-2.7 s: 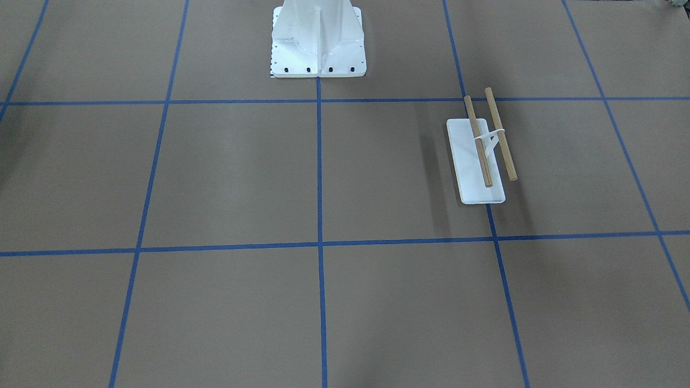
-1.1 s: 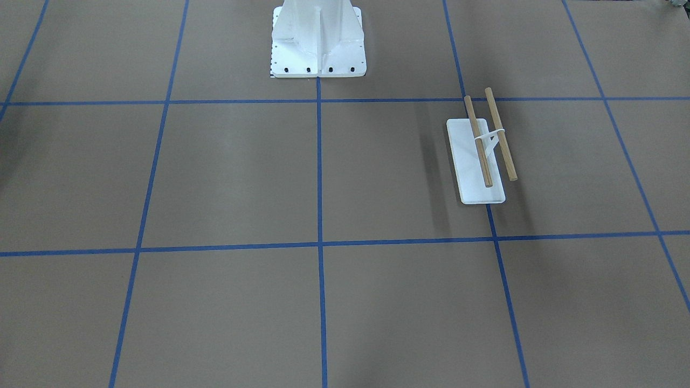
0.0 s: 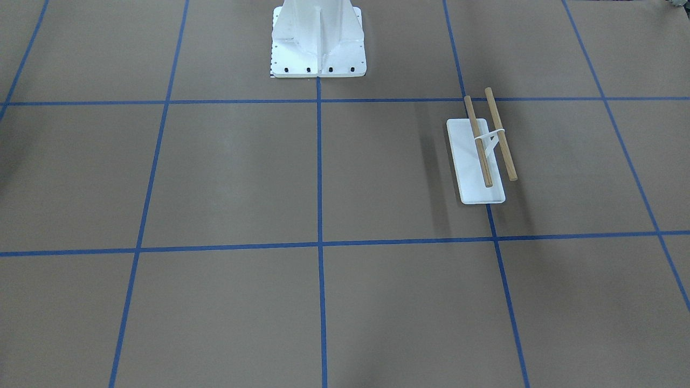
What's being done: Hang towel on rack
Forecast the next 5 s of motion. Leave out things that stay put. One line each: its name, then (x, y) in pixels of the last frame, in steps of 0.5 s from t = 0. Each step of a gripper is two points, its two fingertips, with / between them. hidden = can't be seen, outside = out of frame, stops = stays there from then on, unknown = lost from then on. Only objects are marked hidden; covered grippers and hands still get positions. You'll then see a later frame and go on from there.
blue and grey towel: hidden hidden hidden hidden (202, 194) (240, 182) (292, 166) (310, 161) (316, 160) stops
robot's left gripper: outside outside outside outside/(663, 152) (608, 170)/(571, 153) (493, 170)/(458, 161) (427, 161)/(392, 155) (377, 146)/(342, 142) (361, 144)/(329, 142) (355, 151)/(326, 150) (348, 152)/(324, 151)
robot's right gripper: outside outside outside (76, 190)/(75, 190) (193, 162)/(192, 163) (251, 139)/(250, 140) (291, 133)/(291, 133) (309, 133)/(309, 133) (313, 130)/(313, 130) stops

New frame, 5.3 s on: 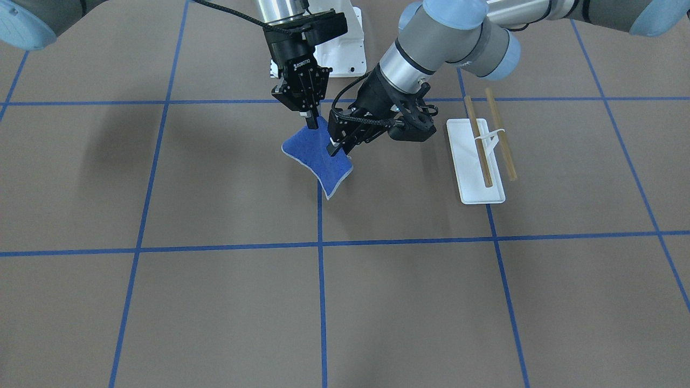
blue and grey towel: (319, 157) (319, 156) (319, 155) (340, 159) (370, 164) (415, 172) (452, 168) (483, 155) (492, 155) (498, 157) (501, 157)
robot's left gripper: (341, 152)/(328, 152) (336, 152)/(335, 152) (337, 151)/(336, 151) (344, 152)/(343, 151) (376, 155)/(376, 155) (433, 163)/(432, 163) (480, 162)/(479, 162) (514, 145)/(514, 145) (551, 145)/(550, 145) (566, 150)/(546, 146) (611, 154)/(571, 146)
robot's right gripper: (316, 127)/(316, 128) (315, 127)/(314, 128) (319, 123)/(313, 127) (304, 130)/(267, 150) (239, 171)/(191, 196) (160, 220)/(107, 243) (55, 239)/outside (30, 238)/outside (12, 236)/outside outside outside

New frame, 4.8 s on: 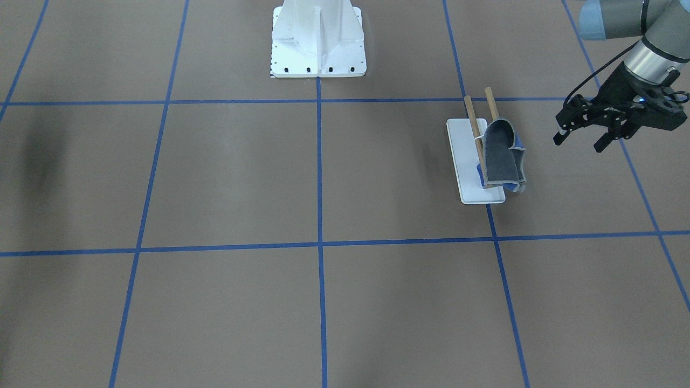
robot's left gripper: (592, 151)/(555, 144) (663, 155)/(619, 148) outside outside outside stops

